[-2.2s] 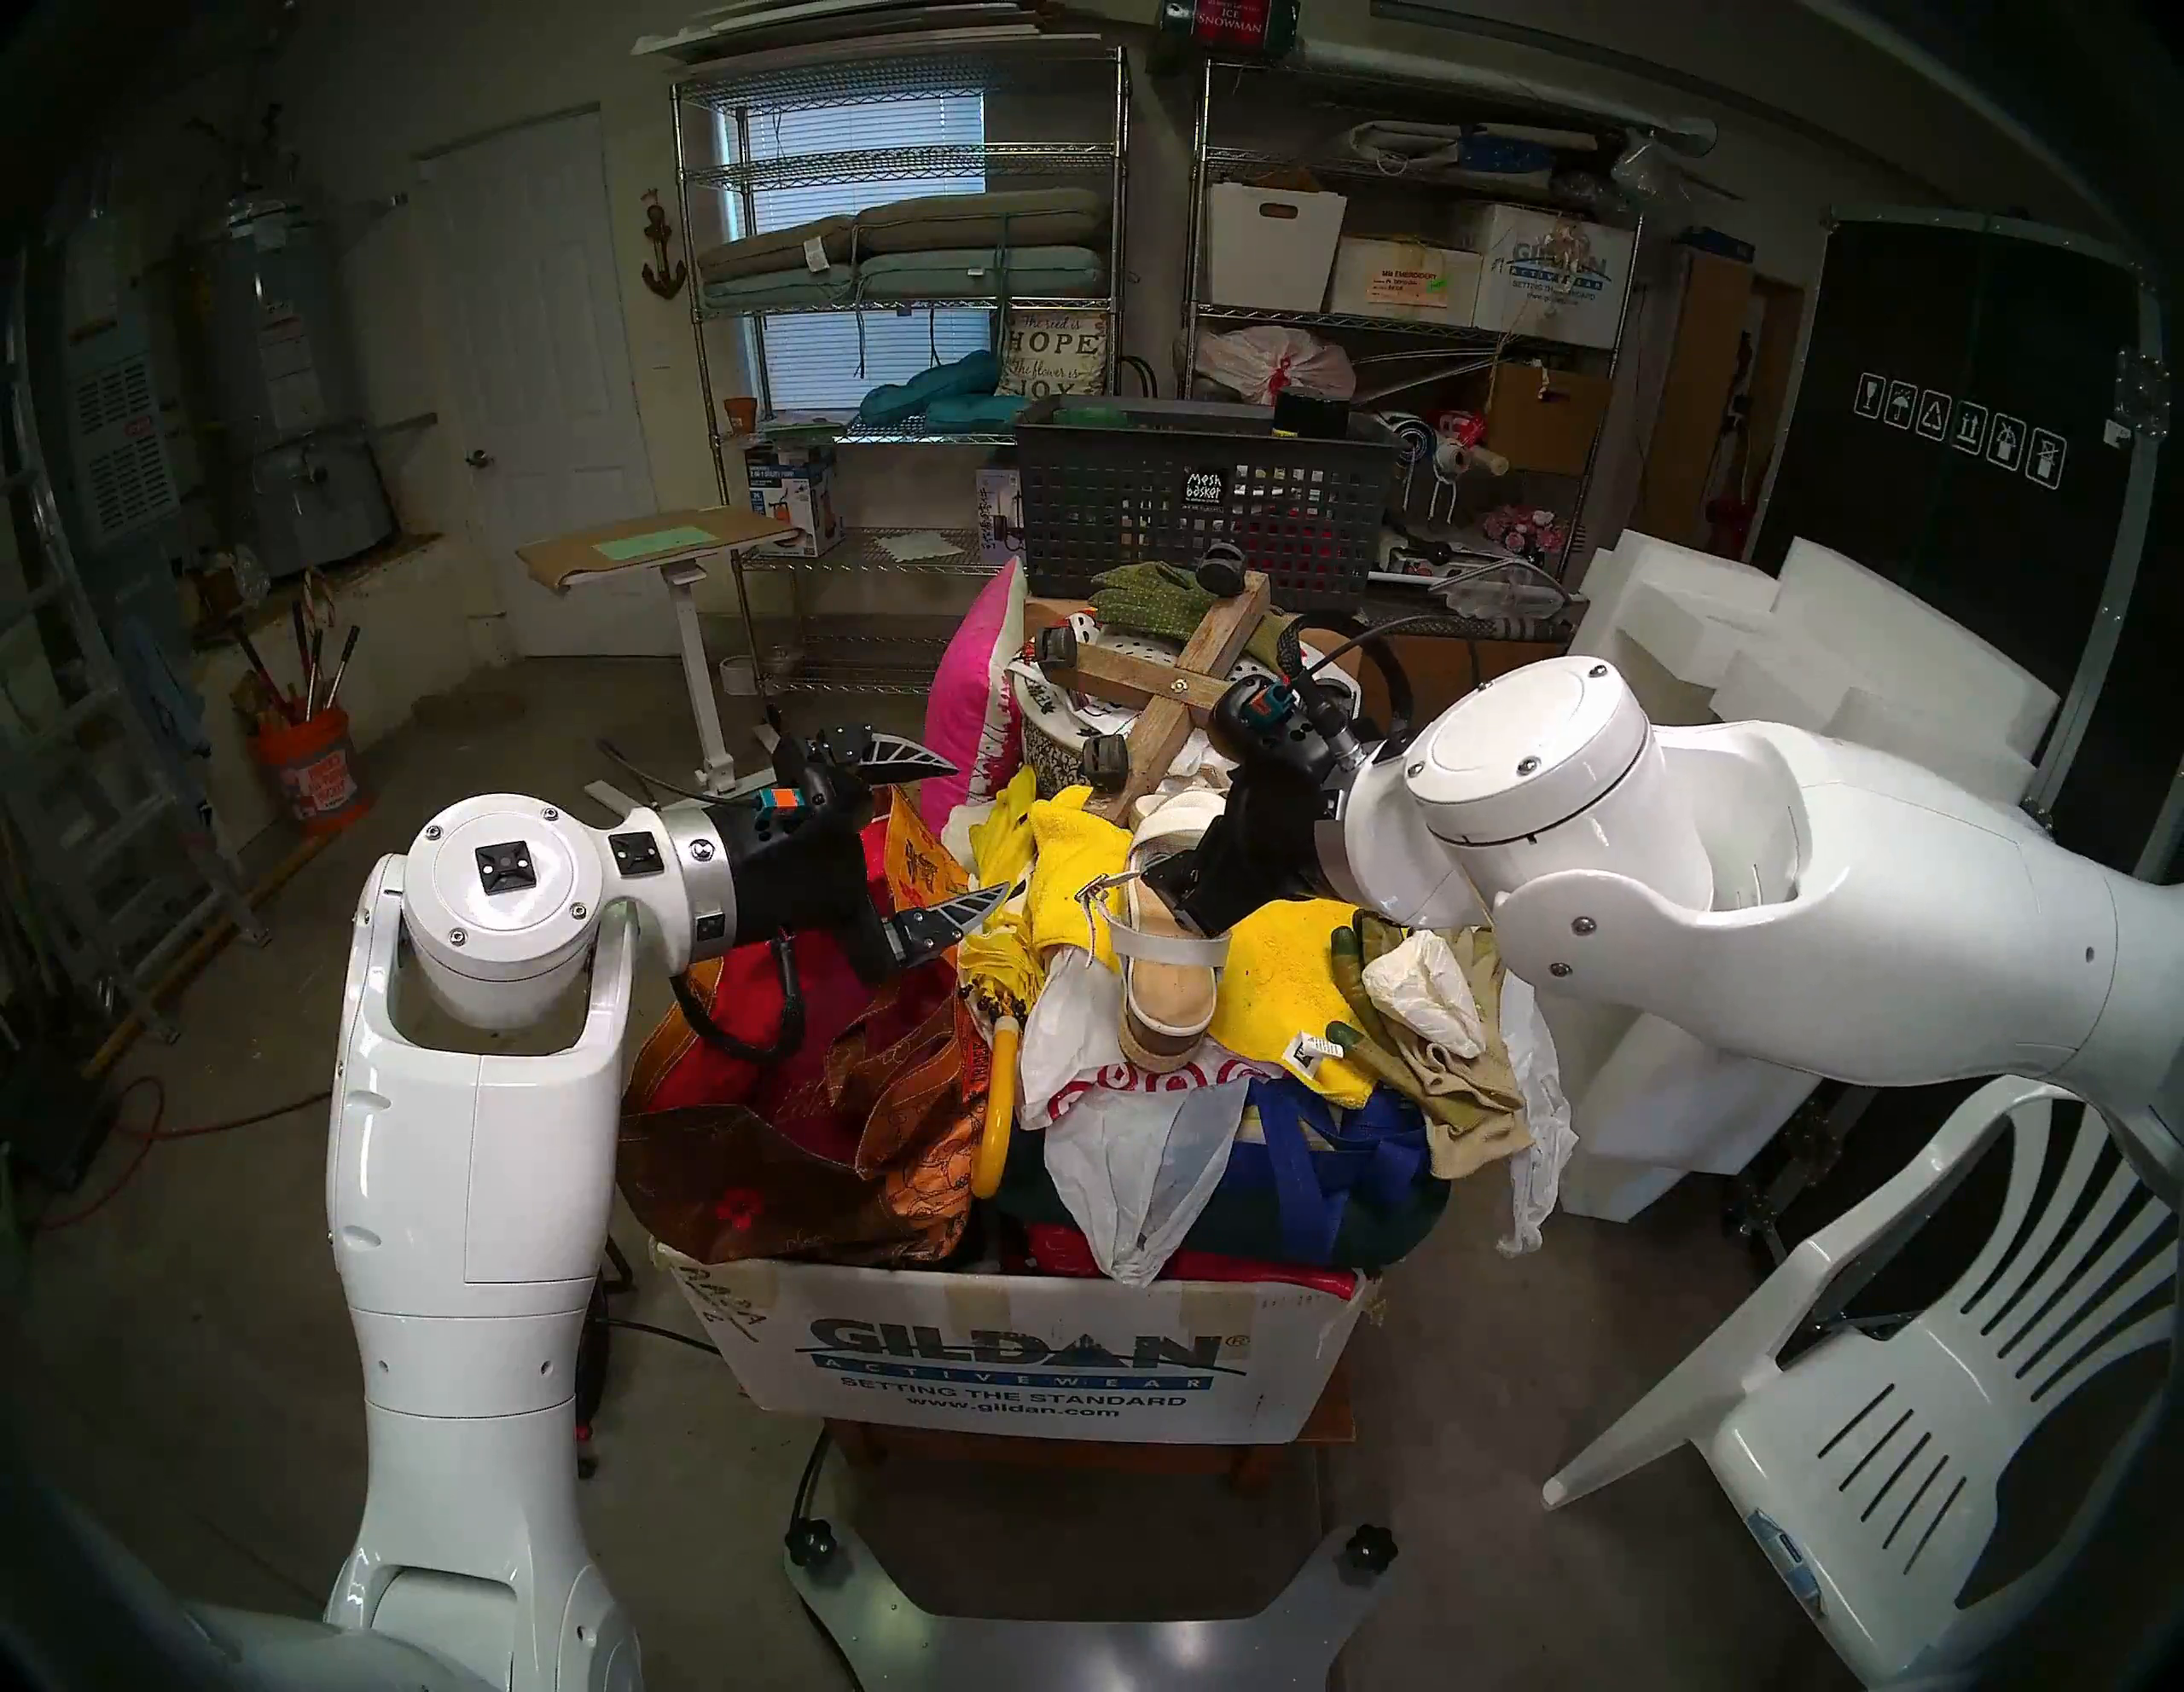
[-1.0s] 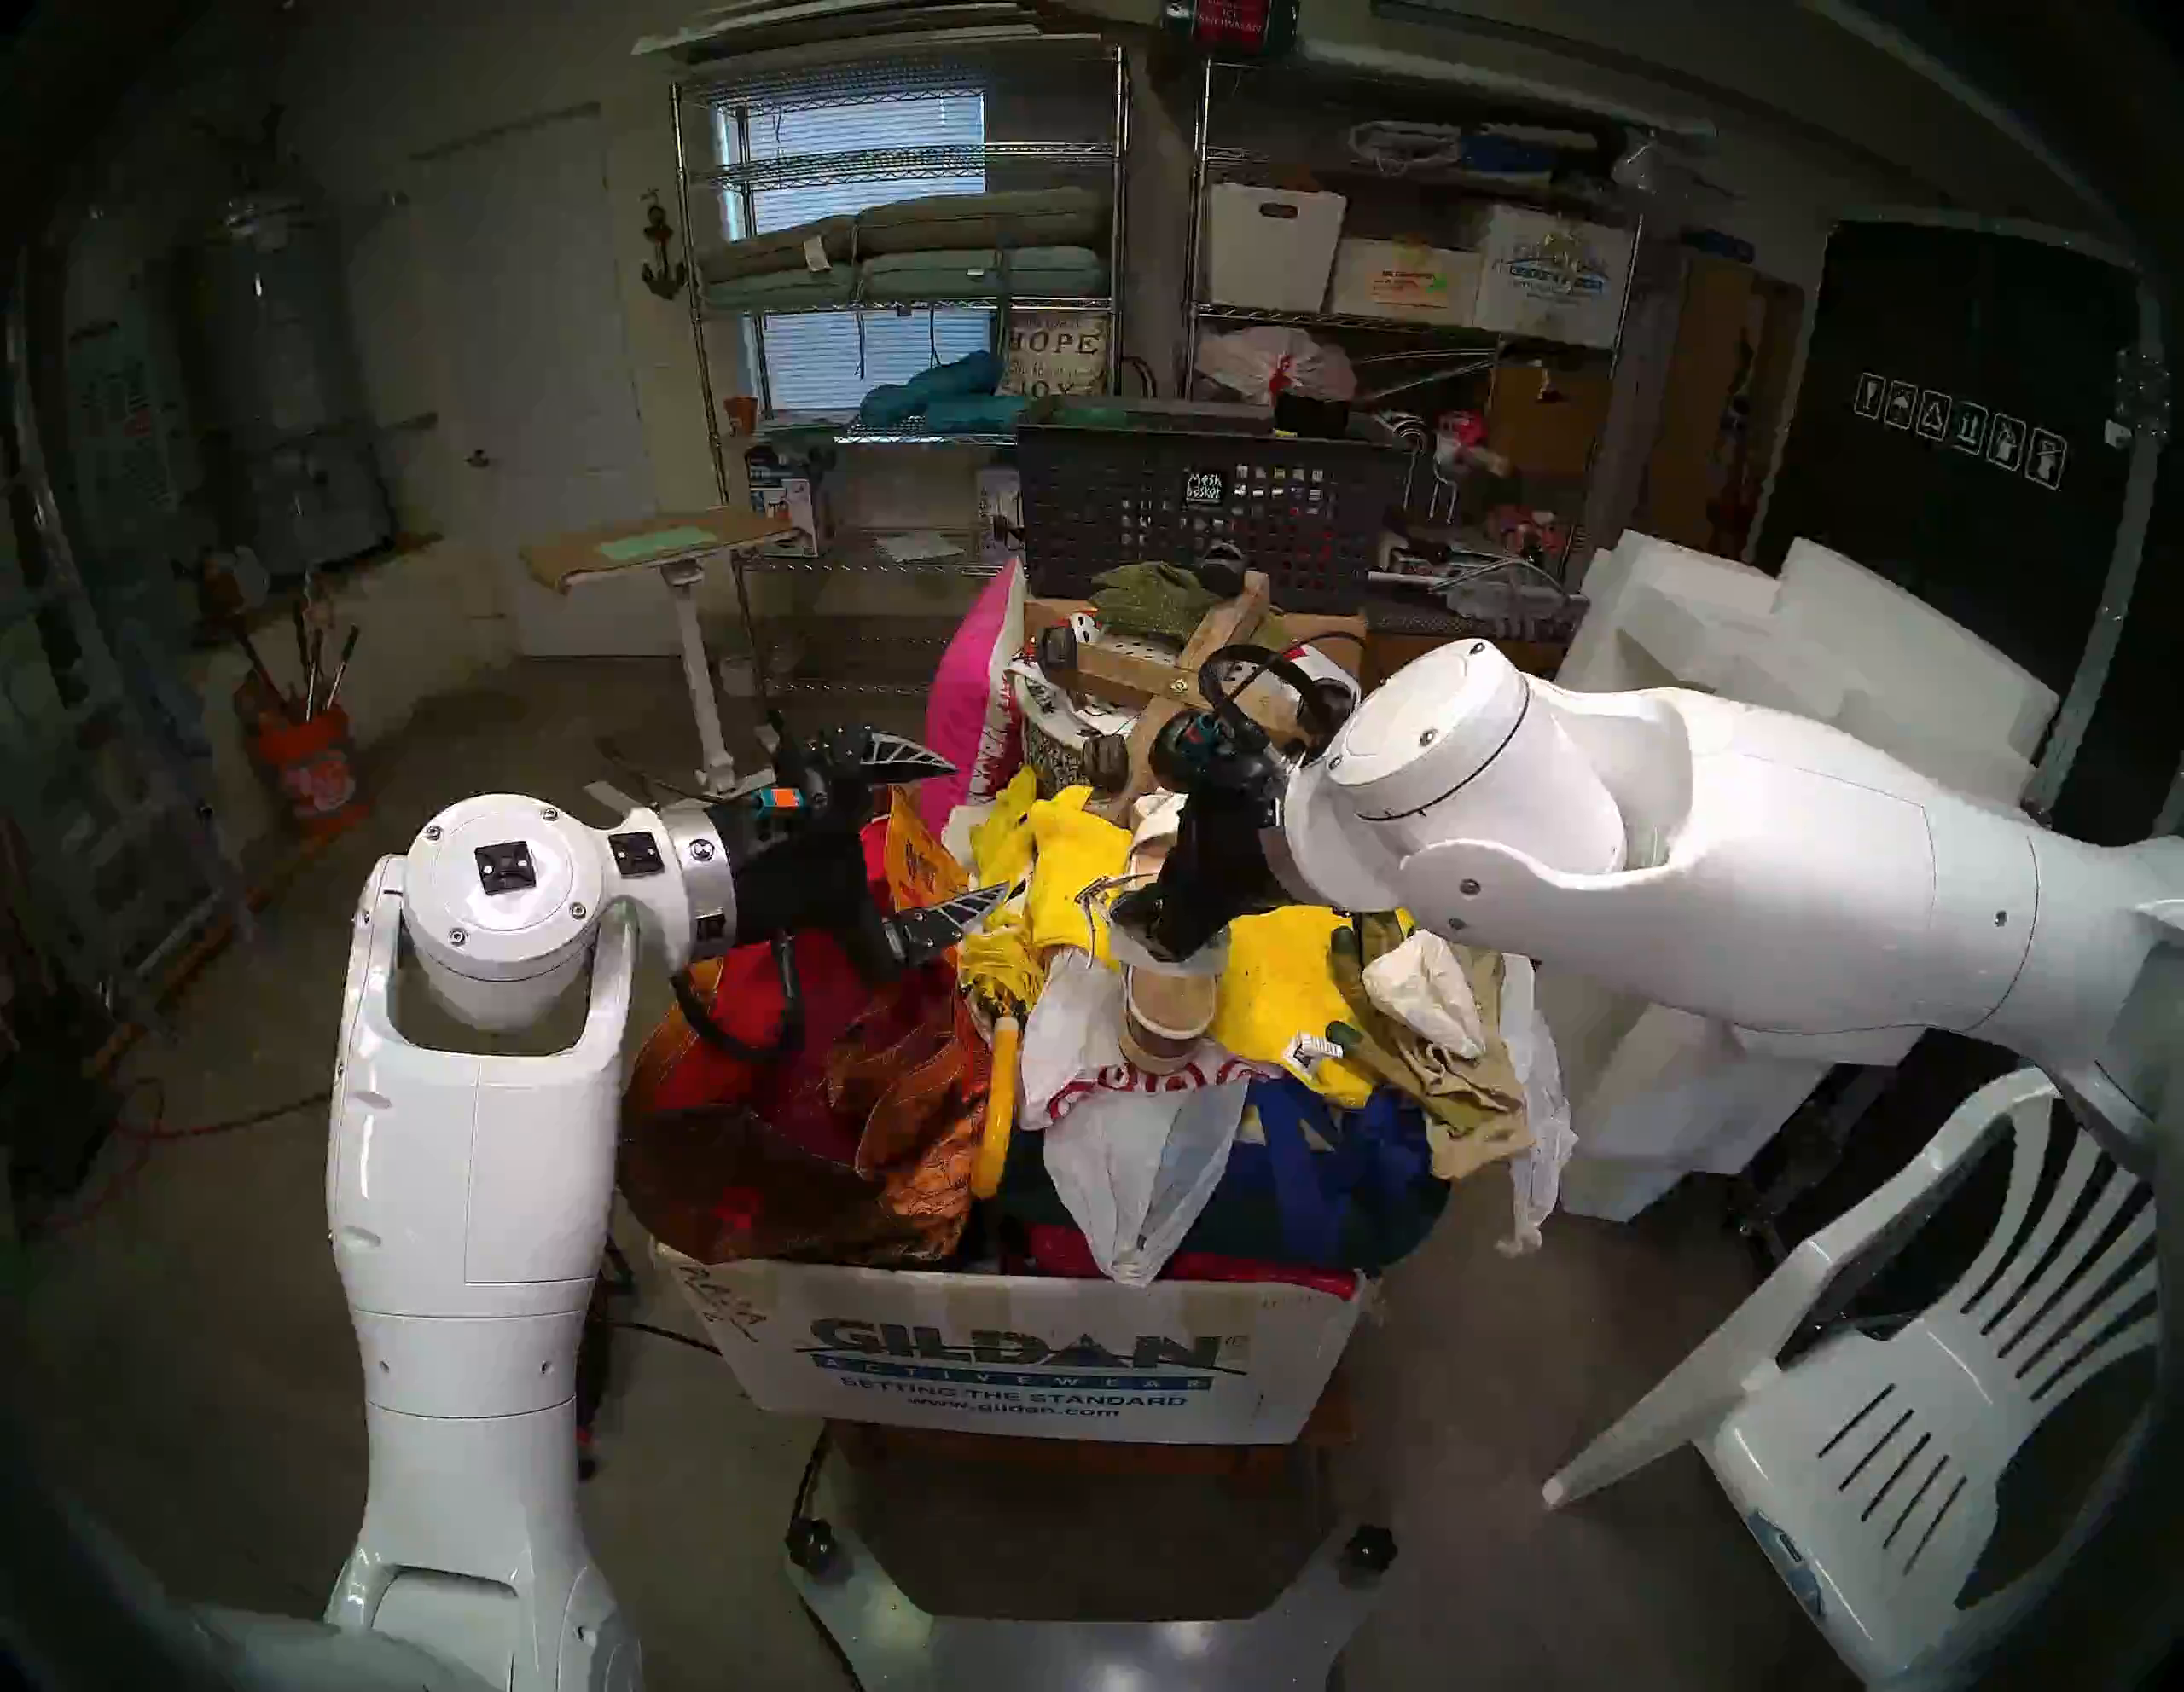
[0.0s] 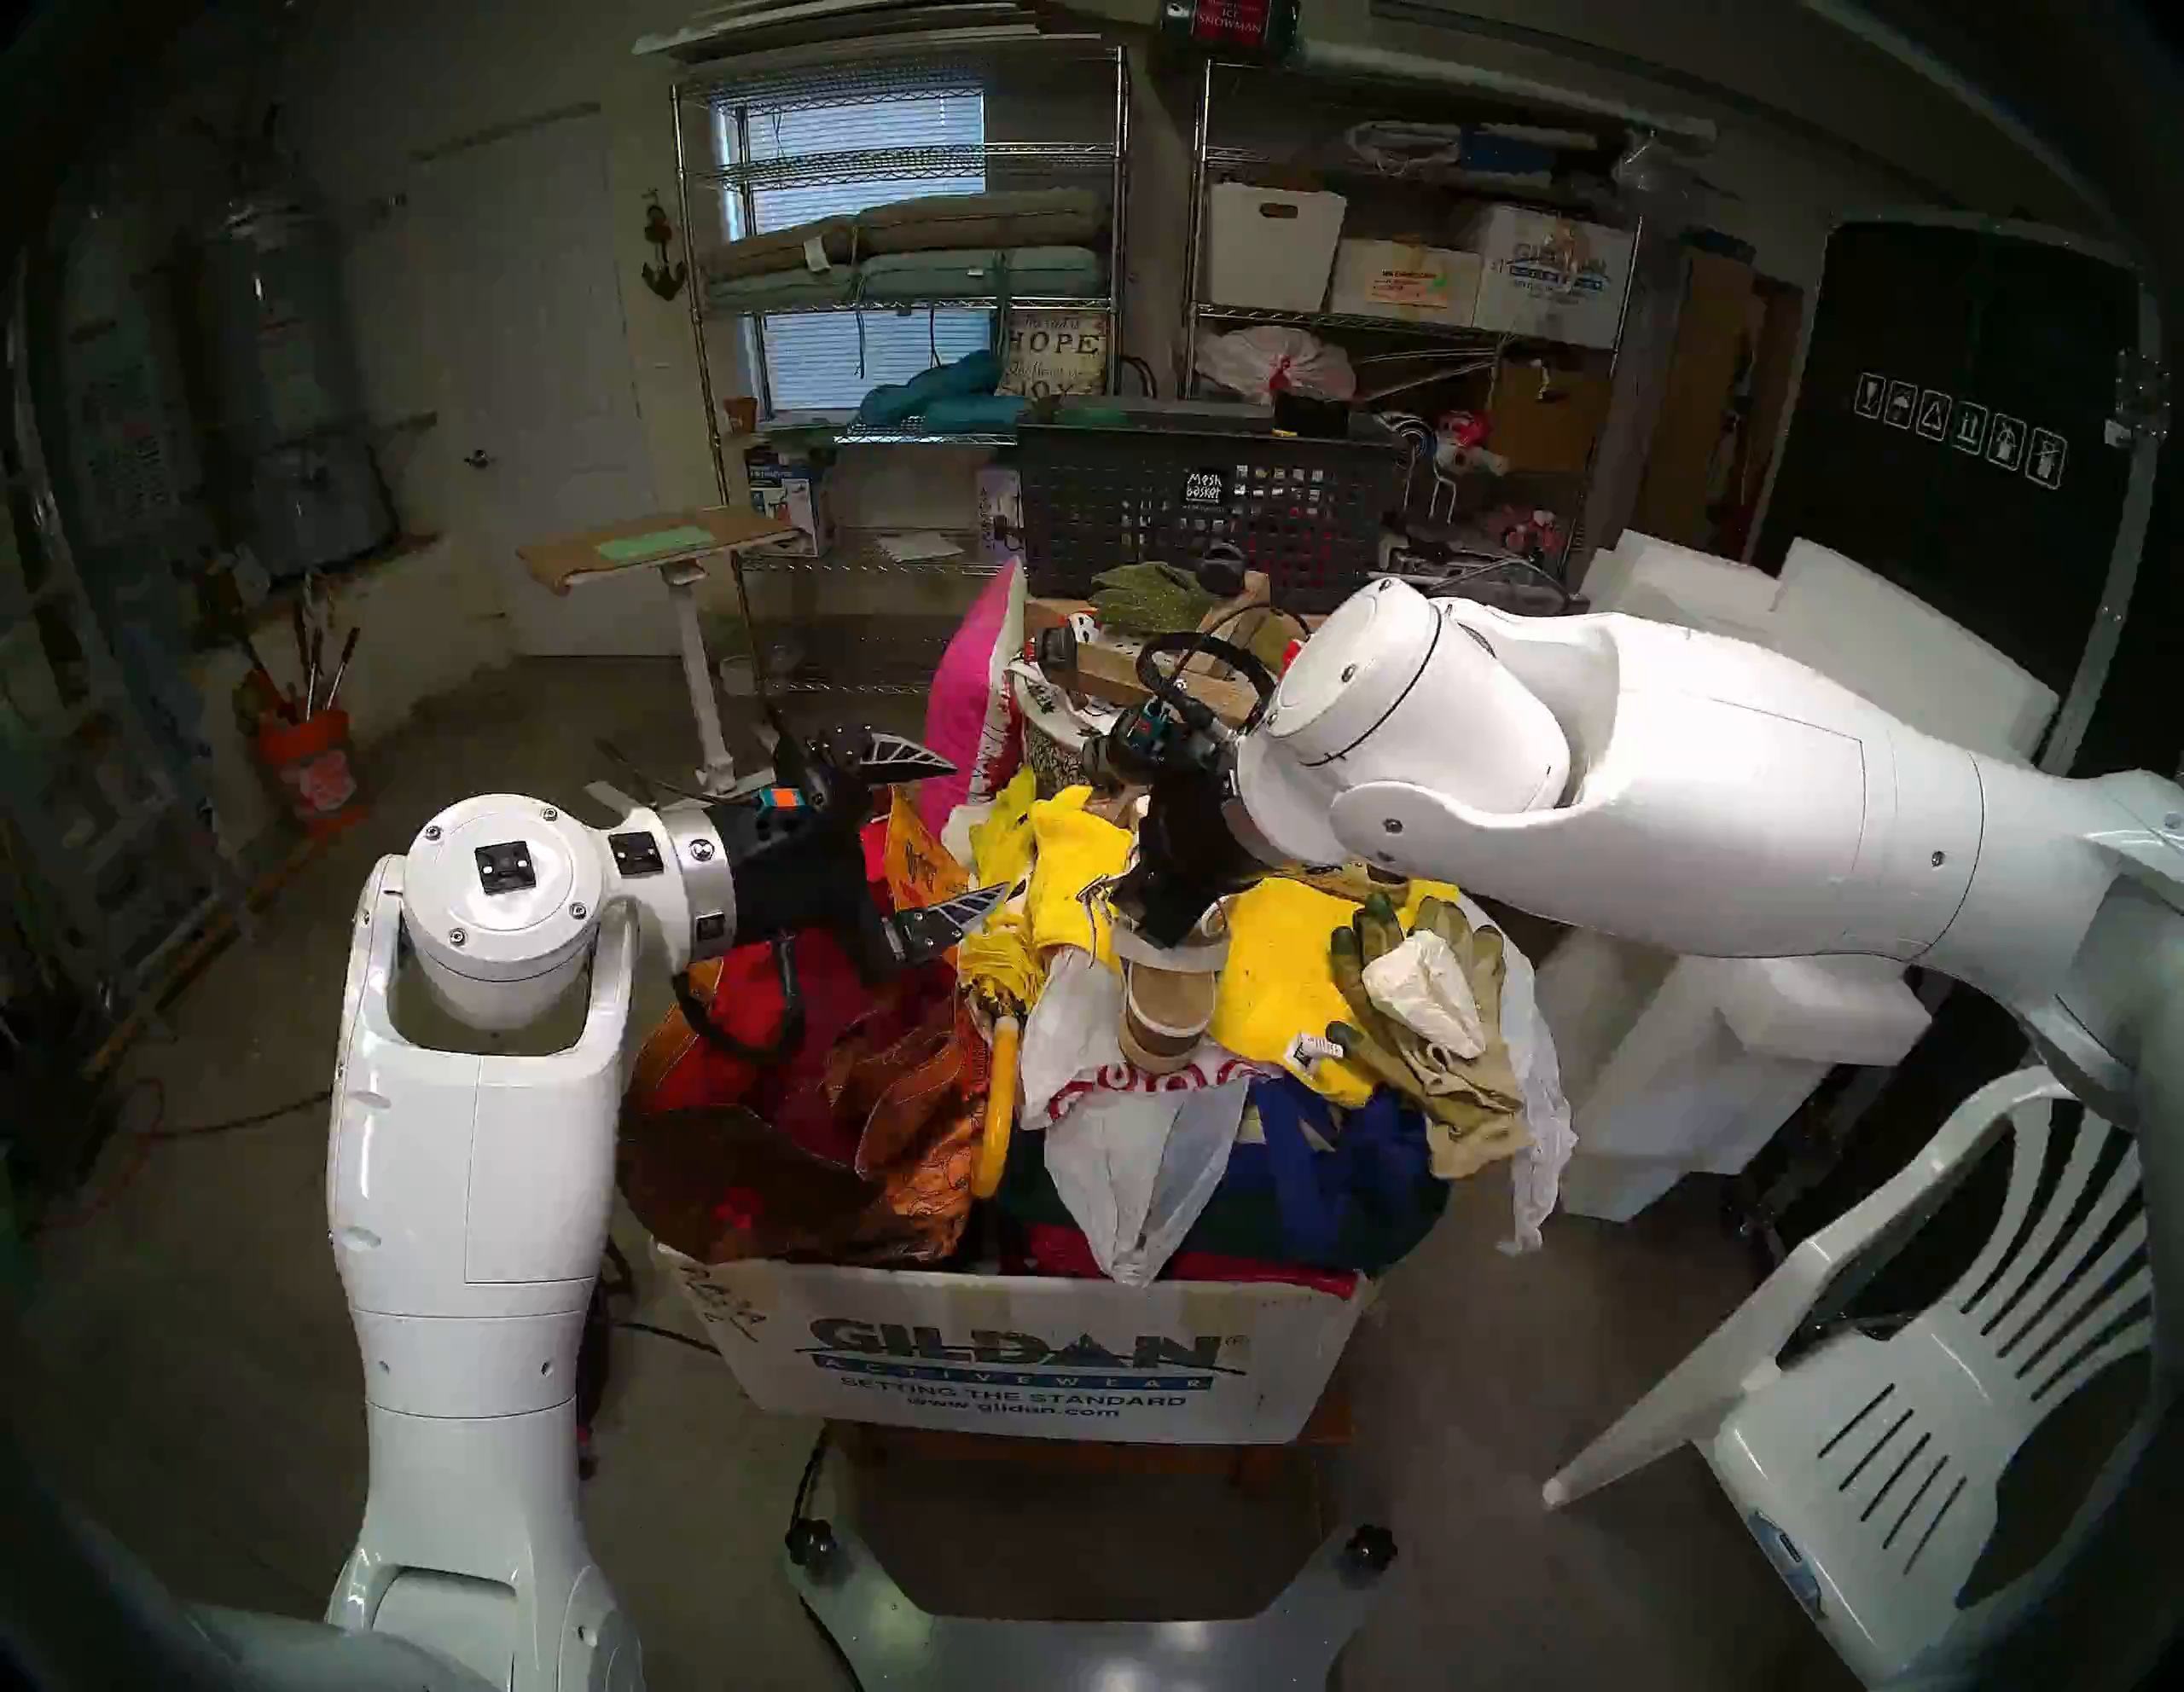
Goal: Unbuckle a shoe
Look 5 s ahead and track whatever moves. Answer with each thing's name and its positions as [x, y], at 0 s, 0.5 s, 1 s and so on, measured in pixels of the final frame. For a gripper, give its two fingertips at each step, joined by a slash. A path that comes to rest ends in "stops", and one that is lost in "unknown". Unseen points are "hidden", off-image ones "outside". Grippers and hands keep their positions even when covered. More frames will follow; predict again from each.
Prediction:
robot's left gripper: [955, 768]/[1007, 878] [955, 768]/[1007, 878] [955, 768]/[1007, 878] [982, 854]/[993, 881] [976, 841]/[1007, 924] [969, 823]/[1005, 928] [986, 831]/[1027, 953] [1034, 955]/[1080, 1066] [1064, 927]/[1119, 1025] [1069, 920]/[1127, 1012] [1081, 910]/[1129, 982]
robot's right gripper: [1150, 827]/[1114, 895] [1138, 833]/[1105, 902] [1118, 864]/[1116, 869] [1126, 869]/[1125, 873] [1137, 858]/[1135, 861] stops

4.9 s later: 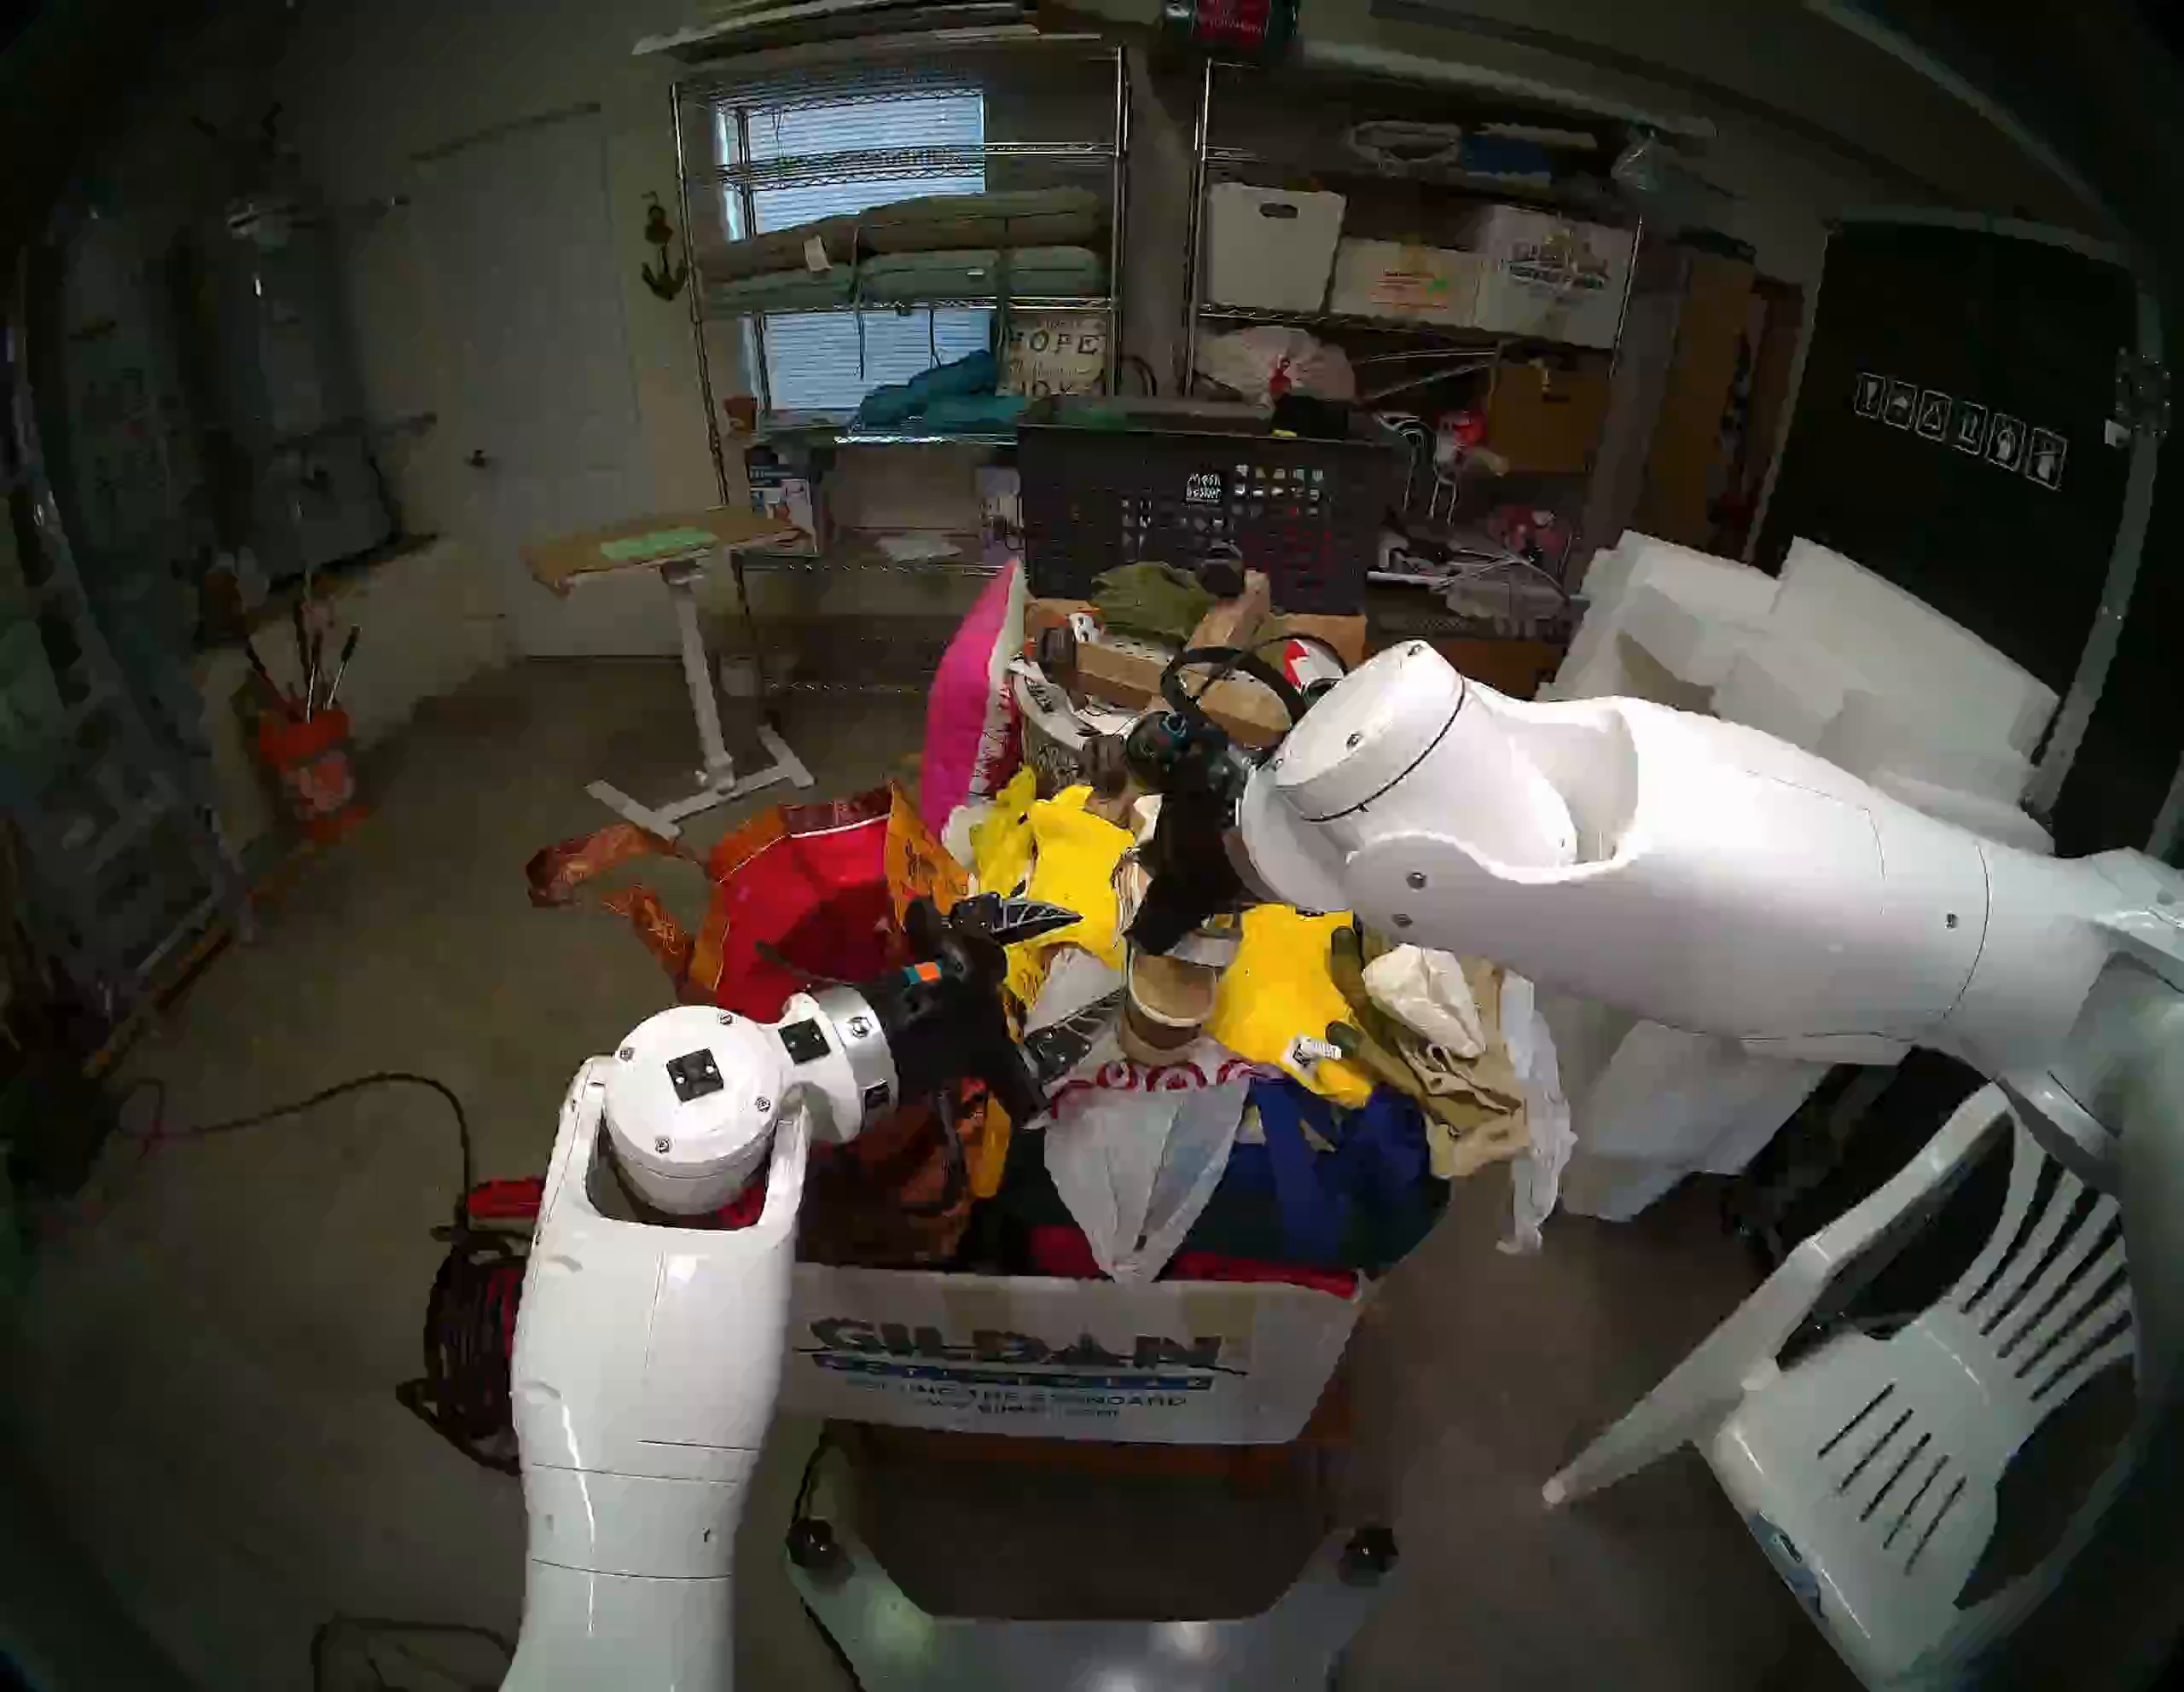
robot's left gripper: [1080, 914]/[1127, 987] [1091, 913]/[1133, 973] [1083, 901]/[1124, 956] [1066, 912]/[1106, 967] [1087, 891]/[1128, 946] [1096, 904]/[1134, 954] [1100, 890]/[1138, 939] [1099, 871]/[1135, 910] [1097, 870]/[1120, 894] [1122, 899]/[1128, 905] [1105, 878]/[1108, 881]

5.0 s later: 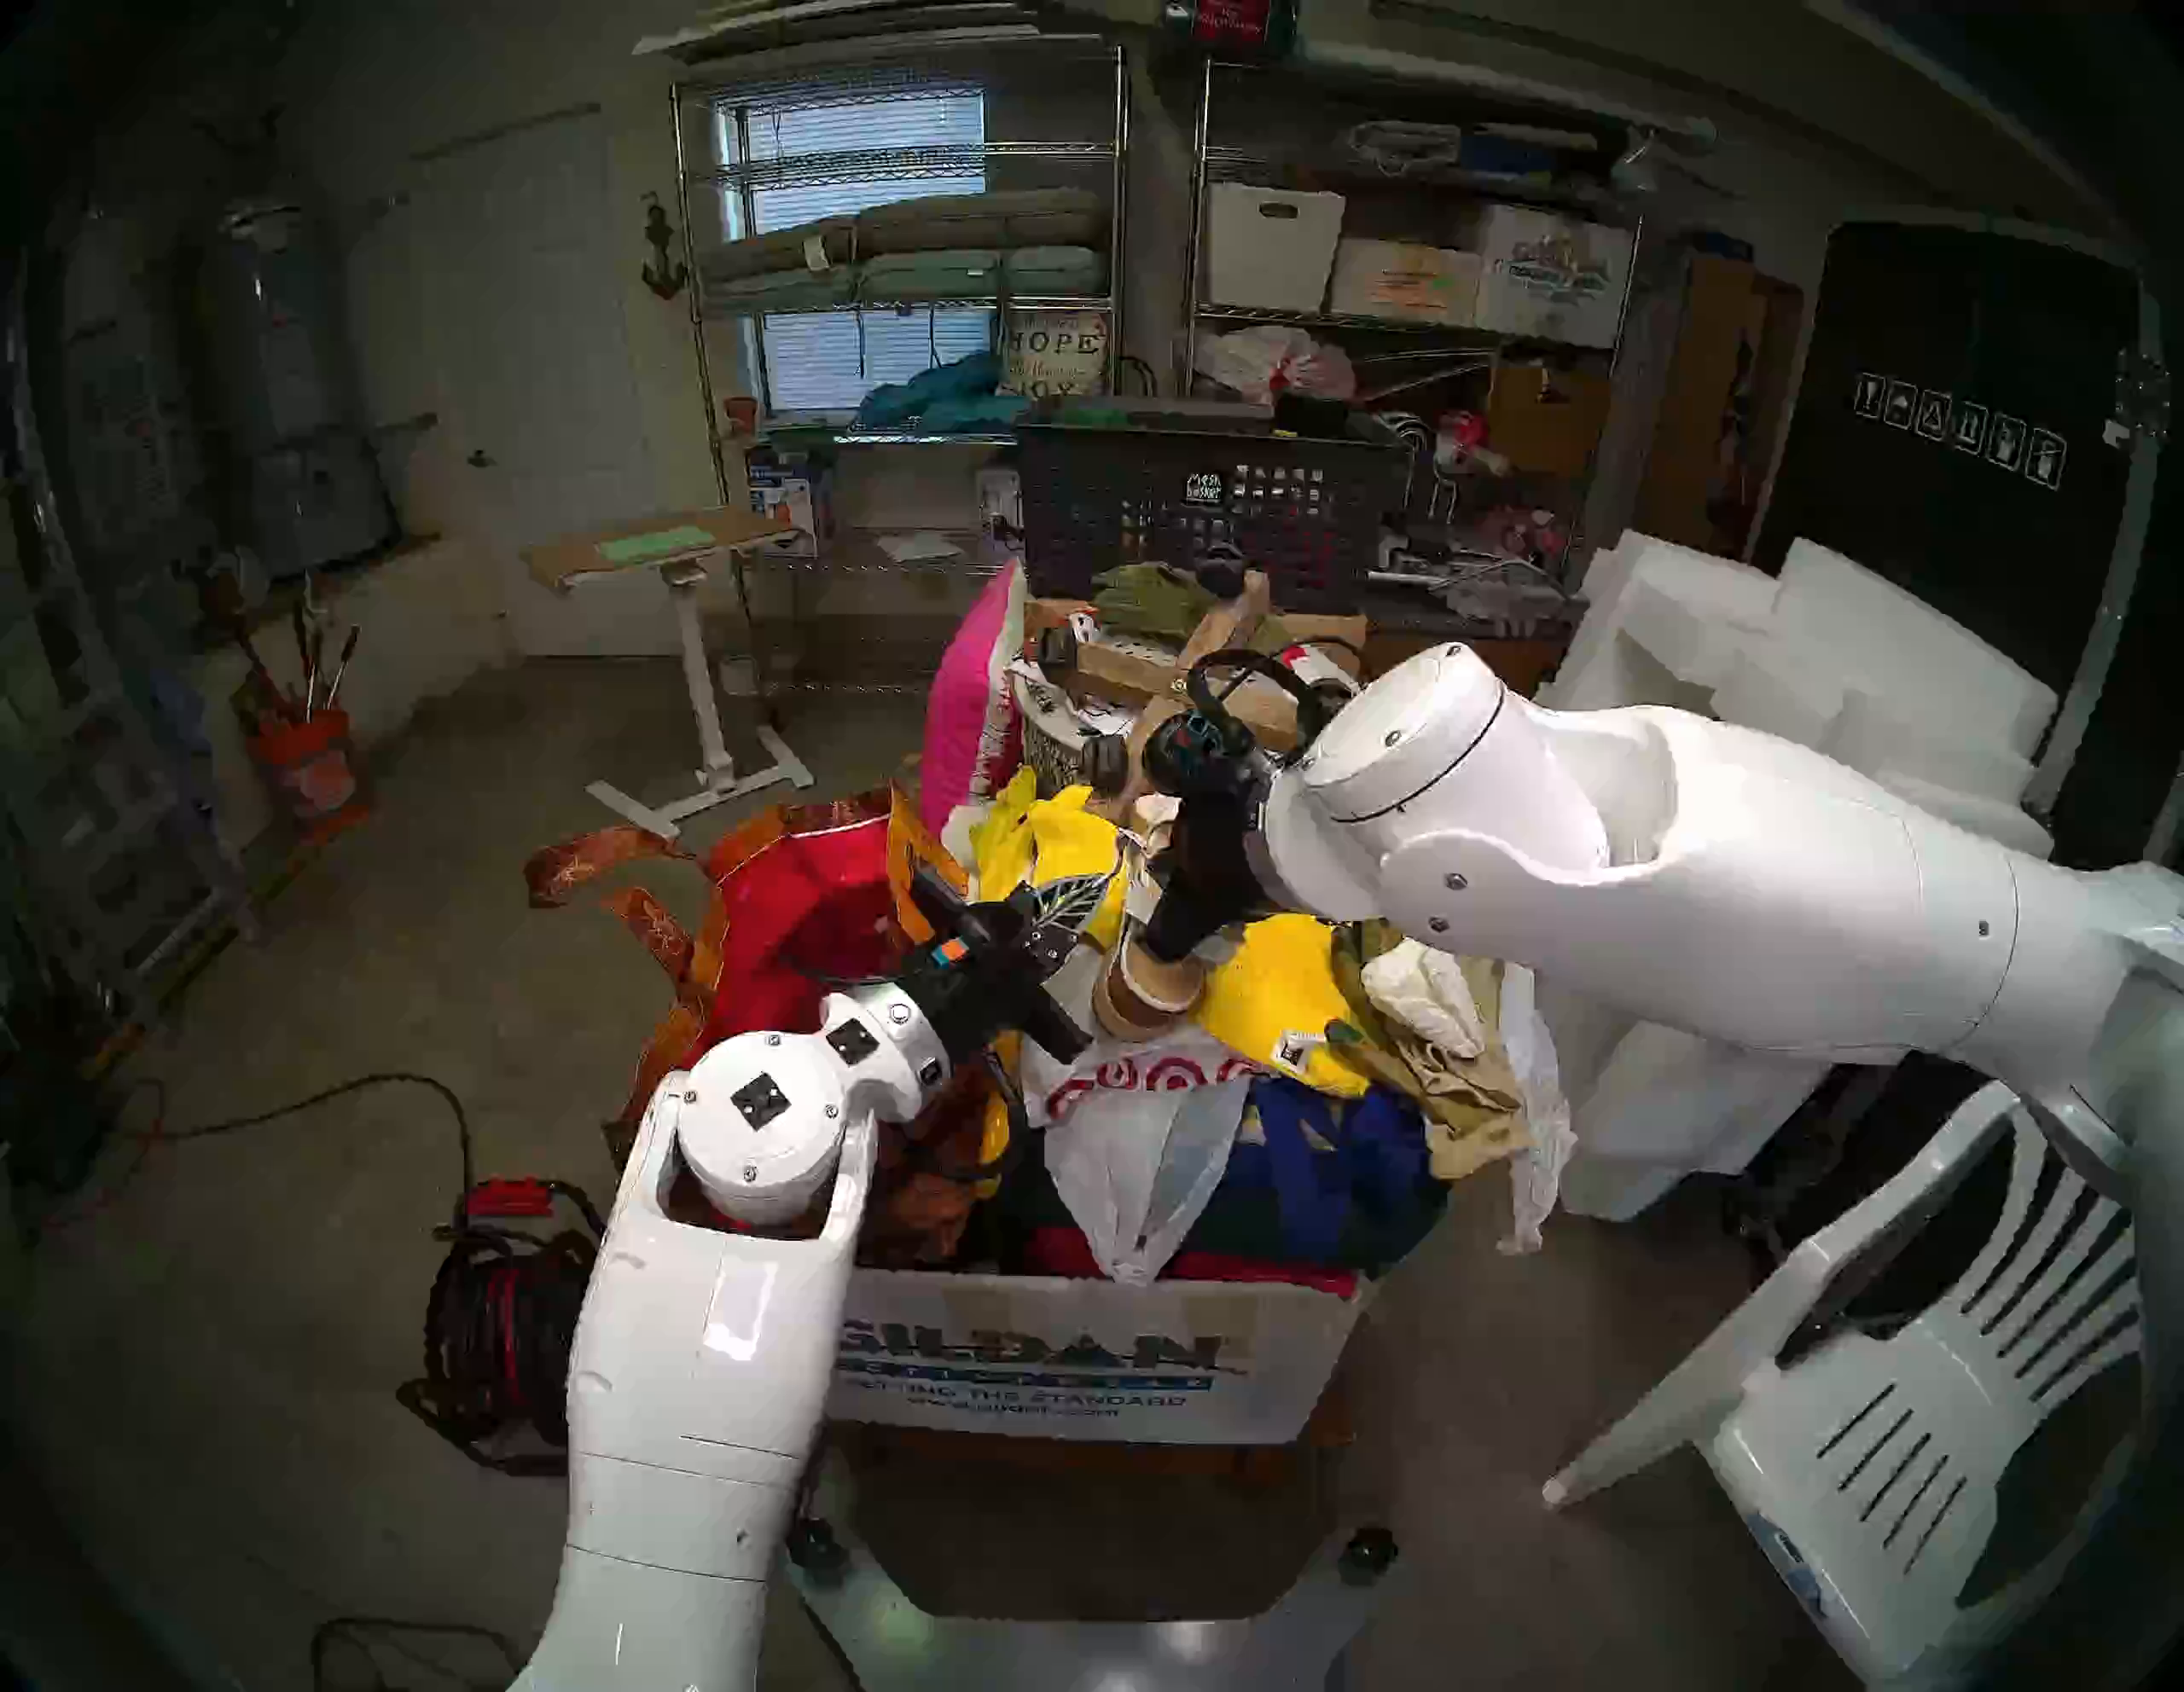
robot's right gripper: [1155, 862]/[1151, 867] [1156, 852]/[1139, 871] [1176, 819]/[1145, 854] [1179, 794]/[1139, 854] [1140, 800]/[1117, 837] [1143, 809]/[1121, 847] [1164, 810]/[1139, 851] [1155, 818]/[1128, 864] [1152, 819]/[1124, 869] [1135, 819]/[1109, 870] [1154, 821]/[1128, 875]

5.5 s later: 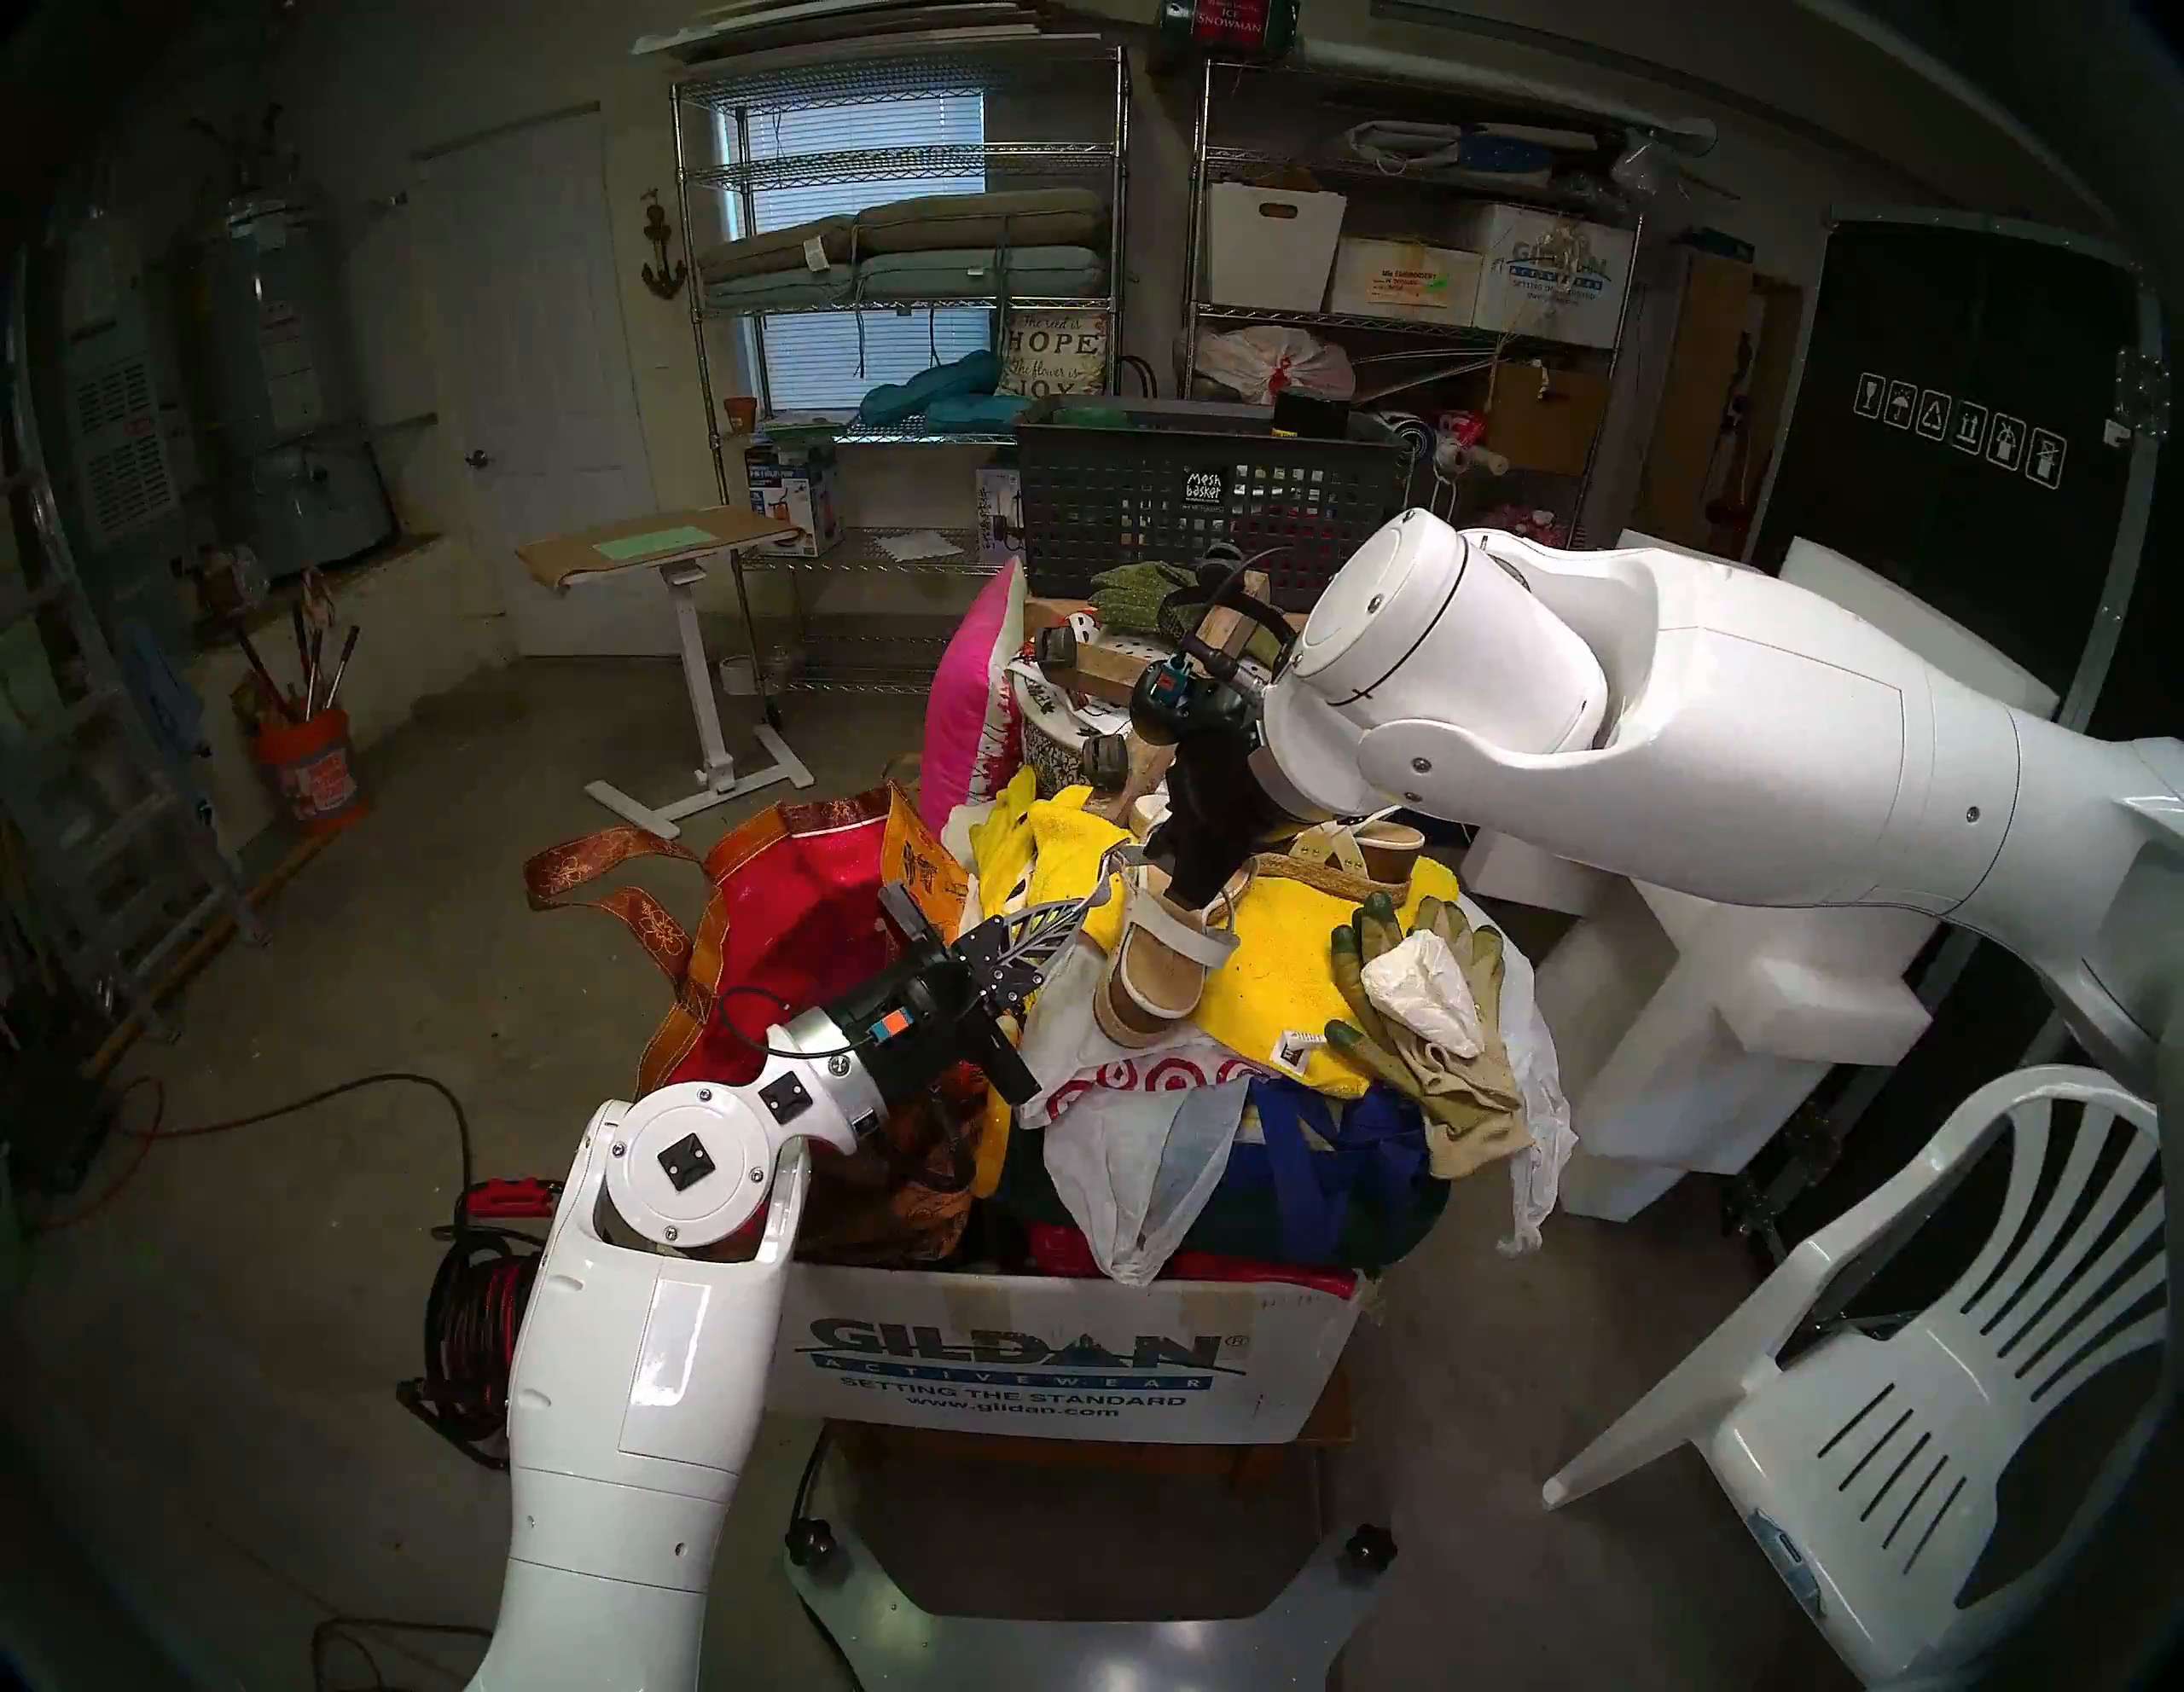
robot's left gripper: [1085, 903]/[1087, 907] [1079, 904]/[1082, 907] [1080, 904]/[1082, 908] [1094, 909]/[1096, 912] [1090, 907]/[1093, 910] [1081, 904]/[1084, 907] [1071, 901]/[1073, 905] [1082, 866]/[1085, 869] [1094, 866]/[1096, 870] [1117, 896]/[1119, 900] [1109, 856]/[1111, 859]
robot's right gripper: [1174, 802]/[1147, 856] [1156, 817]/[1131, 872] [1170, 825]/[1148, 877] [1164, 810]/[1143, 865] [1142, 812]/[1121, 868] [1127, 822]/[1106, 882] [1122, 857]/[1121, 860] [1132, 869]/[1130, 872] [1138, 874]/[1136, 878] [1145, 892]/[1144, 895] [1150, 899]/[1148, 902]

